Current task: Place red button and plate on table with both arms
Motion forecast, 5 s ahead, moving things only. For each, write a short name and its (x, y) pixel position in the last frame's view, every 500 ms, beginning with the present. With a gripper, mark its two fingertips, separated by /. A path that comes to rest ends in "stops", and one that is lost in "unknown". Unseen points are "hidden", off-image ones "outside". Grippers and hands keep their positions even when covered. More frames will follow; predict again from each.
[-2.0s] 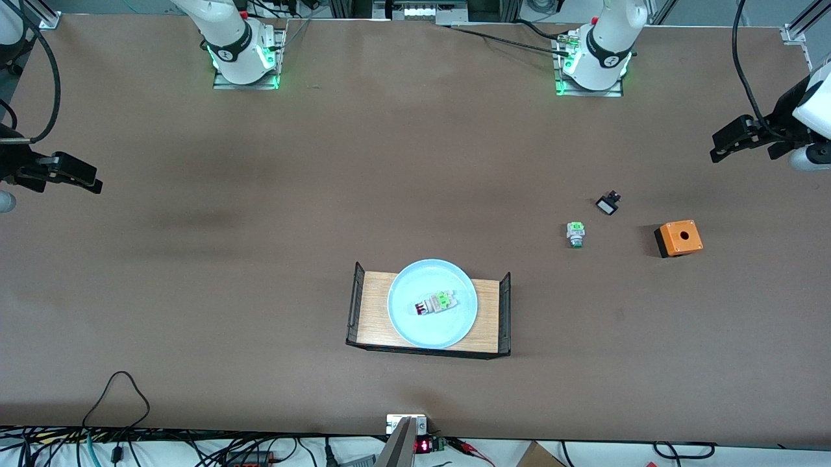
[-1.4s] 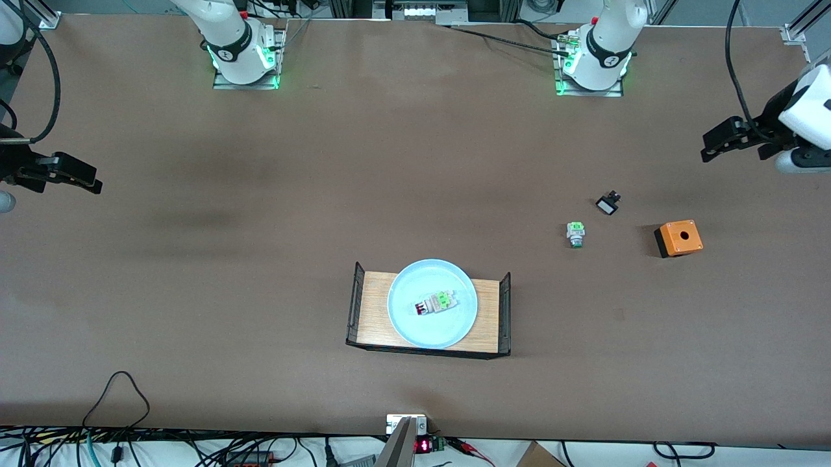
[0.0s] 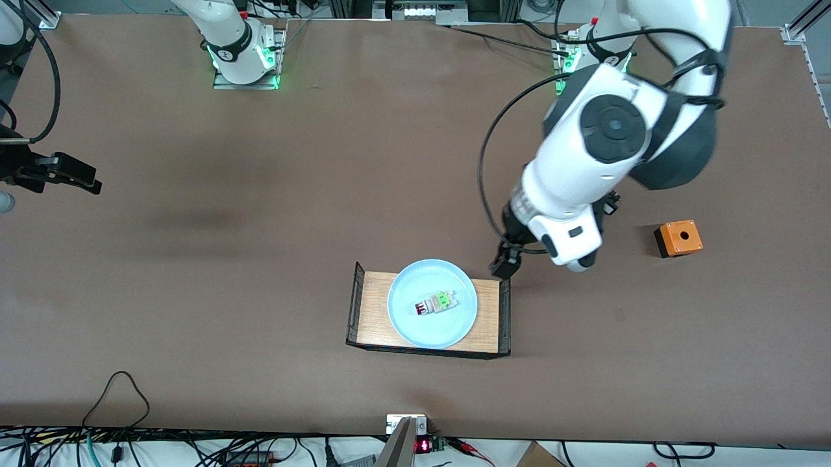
red button with white-green body: (435, 304) (435, 304) (435, 304) (435, 304) (435, 304) (434, 305) (436, 307) (464, 303) (525, 290) (587, 278) (634, 274)
robot's left gripper: (495, 267)/(508, 224) (466, 301)/(464, 259) (451, 317)/(447, 277) (450, 324)/(445, 285) (449, 324)/(444, 286) (447, 321)/(444, 291) (447, 317)/(445, 300) (464, 316)/(462, 297) (523, 312)/(529, 292) (590, 297)/(605, 285) (630, 289)/(647, 284)
robot's right gripper: (45, 188)/(97, 189) (44, 189)/(96, 190) (42, 190)/(95, 192) (48, 194)/(100, 195) (48, 194)/(100, 195) (48, 194)/(101, 195) (48, 195)/(100, 196) (51, 196)/(103, 196) (113, 208)/(163, 203) (171, 197)/(215, 204) (261, 189)/(298, 209)

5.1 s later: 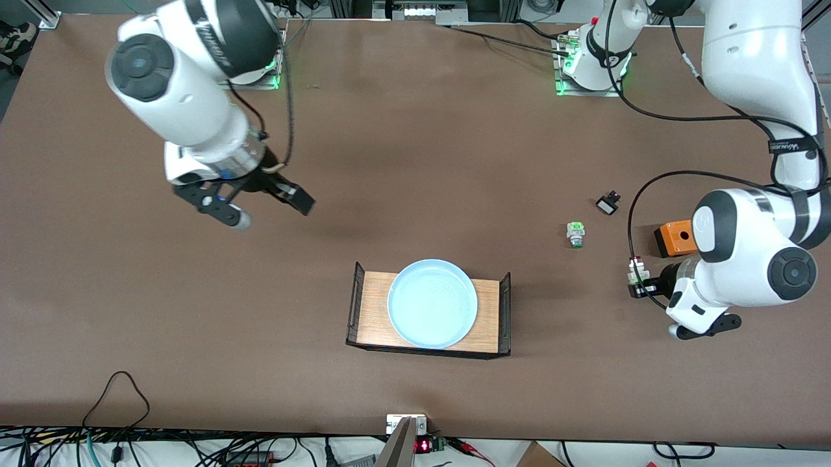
red button with white-green body: (639, 274) (628, 266) (623, 269) stops
robot's left gripper: (631, 289)/(648, 285) (619, 278)/(635, 278) (617, 279)/(632, 279) (618, 287)/(646, 287) (653, 278)/(692, 275) (706, 227)/(755, 227) (736, 174)/(795, 178) (726, 163)/(783, 167) (725, 161)/(781, 162) (730, 161)/(787, 161) (731, 161)/(788, 160)
robot's right gripper: (270, 190)/(306, 211) (335, 201)/(363, 228) (371, 220)/(392, 249) (388, 234)/(404, 265) (390, 245)/(405, 275) (392, 254)/(405, 281) (395, 260)/(404, 279) (398, 266)/(403, 275) (402, 270)/(402, 272) (407, 268)/(407, 269) (412, 262)/(412, 262)

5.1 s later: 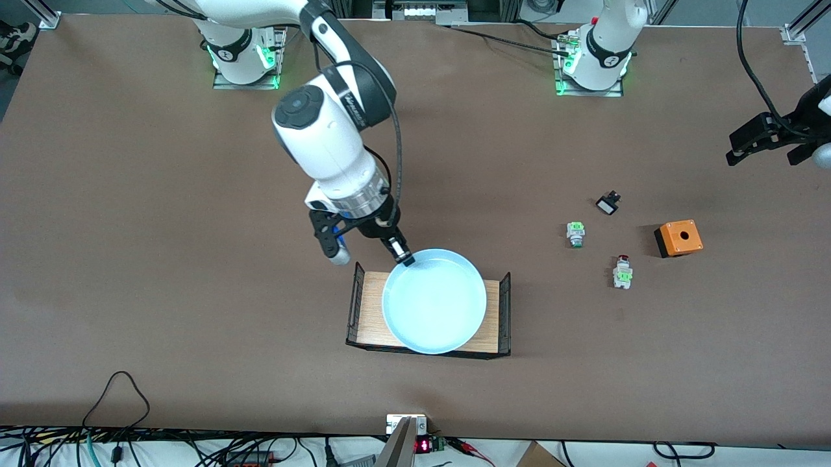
light blue plate: (434, 301) (403, 306) (387, 299) (320, 278) (245, 248) (208, 226) (208, 221) (214, 222) (219, 217) stops
robot's left gripper: (731, 161)/(788, 160) (733, 158)/(791, 157) (718, 154)/(776, 153) (720, 153)/(778, 152) (719, 148)/(775, 146) (724, 147)/(781, 146) stops
robot's right gripper: (409, 262)/(409, 263) (377, 267)/(378, 267) (360, 267)/(361, 267) (278, 254)/(279, 254) (198, 235)/(199, 236) (161, 222)/(162, 222) (167, 221)/(167, 221) (175, 221)/(176, 221) (178, 215)/(184, 214) (175, 218)/(206, 220) (167, 216)/(204, 219)

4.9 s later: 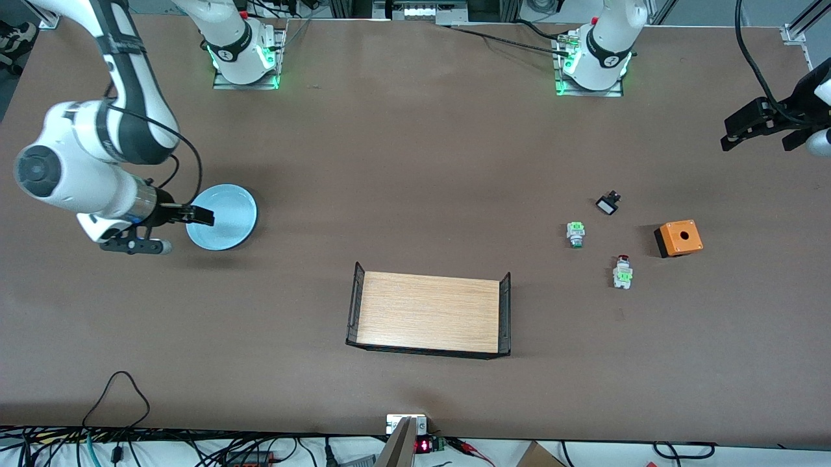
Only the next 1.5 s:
robot's right gripper: (174, 219)/(210, 222) (136, 206)/(177, 209) (80, 197)/(128, 202) (29, 171)/(80, 179)

